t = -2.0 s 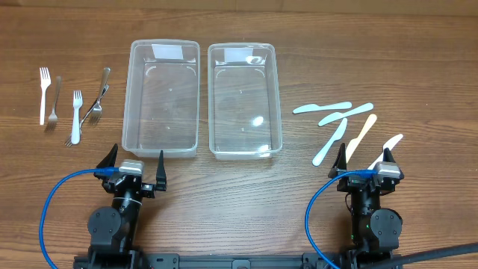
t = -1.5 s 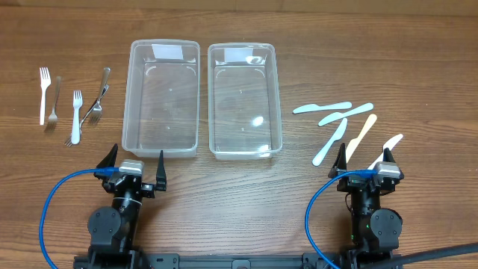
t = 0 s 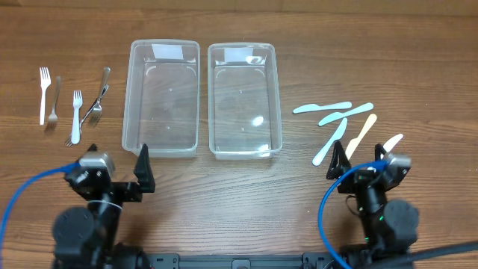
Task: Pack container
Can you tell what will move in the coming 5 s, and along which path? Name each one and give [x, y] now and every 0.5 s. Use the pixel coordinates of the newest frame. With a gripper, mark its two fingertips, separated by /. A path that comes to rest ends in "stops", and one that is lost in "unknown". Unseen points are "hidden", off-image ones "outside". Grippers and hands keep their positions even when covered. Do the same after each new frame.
clear plastic container: [161, 98] [161, 98] [161, 98] [163, 98] [171, 97] [177, 97] stops
robot's left gripper: [98, 147]/[144, 146] [89, 109]/[139, 107] [100, 93]/[101, 93] [106, 100]/[106, 100] [137, 91]/[137, 91] [142, 90]/[143, 90] [73, 85]/[102, 81] [13, 107]/[48, 90] [48, 99]/[77, 89] [64, 112]/[90, 103] [60, 113]/[87, 104]
robot's right gripper: [337, 144]/[375, 146] [331, 116]/[370, 124] [338, 126]/[354, 129] [338, 127]/[355, 130] [338, 127]/[355, 131] [337, 127]/[356, 131] stops

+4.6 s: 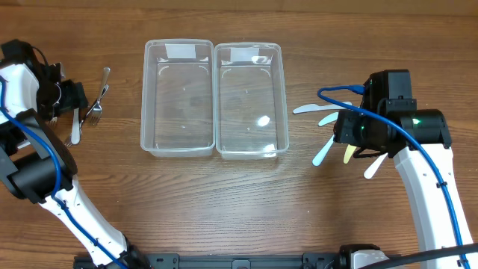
pale blue plastic fork: [76, 117] [76, 117] [78, 117] [79, 116] [89, 97] [105, 66] [173, 87] [183, 104] stops
long slim metal fork: [87, 116] [87, 116] [93, 117] [97, 116] [98, 115] [98, 115] hidden hidden hidden [98, 115] [98, 115]
robot's left gripper: [62, 113]/[89, 104] [61, 113]/[88, 105] [71, 113]/[90, 107] [80, 114]/[83, 113] [79, 112]/[81, 111] [105, 58]/[107, 58] [172, 78]/[174, 78] [169, 92]/[185, 93] [61, 51]/[104, 45] [84, 98]/[115, 91] [96, 110]/[122, 105]
robot's right gripper: [336, 129]/[358, 134] [336, 130]/[358, 134] [336, 130]/[358, 134] [336, 130]/[358, 134] [336, 127]/[358, 131] [344, 119]/[368, 124] stops

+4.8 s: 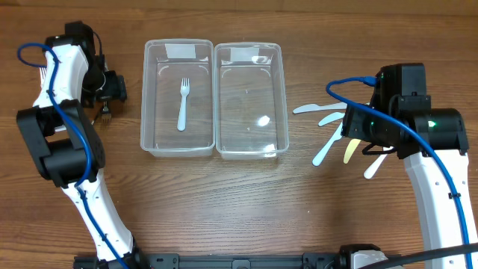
long slim metal fork: [98, 115] [98, 115] [98, 115] [98, 115] [98, 115] [98, 115] [95, 113] [95, 73] [131, 63] [189, 91] [200, 97]
robot's left gripper: [96, 106]/[123, 100] [92, 112]/[119, 108] [61, 105]/[91, 101] [59, 115]/[88, 113] [73, 121]/[101, 121] [89, 123]/[103, 123] [94, 123]/[95, 123] [81, 94]/[81, 94] [177, 57]/[177, 58] [184, 81]/[202, 85] [79, 35]/[123, 27]

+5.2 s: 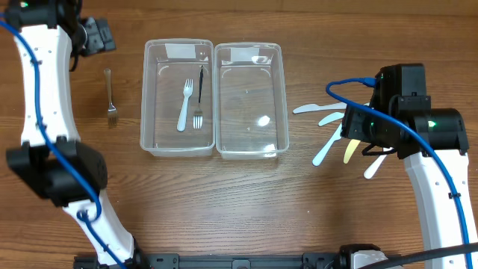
pale blue plastic fork: [185, 105] [185, 105] [185, 105] [185, 105] [185, 105] [185, 105] [182, 105] [164, 99] stops
metal fork: [111, 97] [111, 97] [113, 95] [120, 84] [128, 63] [180, 54] [198, 93] [199, 100] stops
robot's left gripper: [66, 58]/[106, 46] [103, 103]/[135, 94] [111, 101]/[127, 97] [119, 99]/[119, 99] [112, 78]/[112, 78] [180, 60]/[180, 60] [186, 91]/[196, 93] [72, 50]/[119, 47] [11, 93]/[52, 78] [48, 111]/[82, 101] [48, 108]/[82, 98]

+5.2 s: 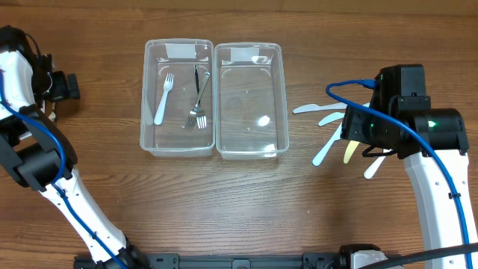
metal fork: [55, 105] [55, 105] [56, 103] [61, 101] [62, 99] [83, 89] [146, 58] [186, 88] [193, 98] stops
robot's left gripper: [45, 106]/[79, 97] [47, 109]/[81, 100] [53, 110]/[81, 103] [62, 107]/[71, 105] [67, 108]/[67, 108] [59, 85]/[59, 85] [143, 49]/[143, 49] [192, 93]/[192, 93] [162, 69]/[193, 78] outside/[29, 44] [10, 86]/[47, 74]

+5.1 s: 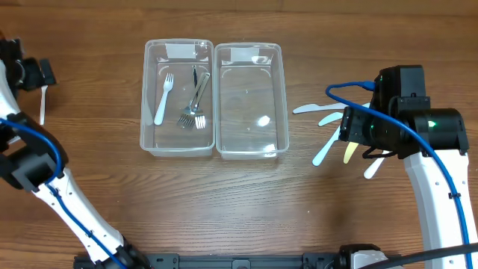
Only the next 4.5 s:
white plastic fork: [43, 95] [43, 95] [46, 95] [52, 94] [52, 100] [63, 38] [174, 54] [196, 91] [205, 106] [205, 106]
robot's left gripper: [21, 93]/[56, 81] [33, 96]/[66, 89] [43, 95]/[64, 91] [54, 95]/[55, 95] [55, 101]/[55, 101] [69, 28]/[69, 28] [176, 55]/[176, 55] [194, 88]/[204, 90] [165, 68]/[196, 75] [92, 62]/[149, 70]
robot's right gripper: [342, 127]/[372, 132] [342, 128]/[372, 133] [342, 128]/[373, 133] [342, 128]/[373, 133] [342, 128]/[373, 133] [342, 130]/[374, 135] [342, 131]/[374, 137] [342, 131]/[374, 137] [337, 130]/[378, 137] [393, 97]/[435, 121]

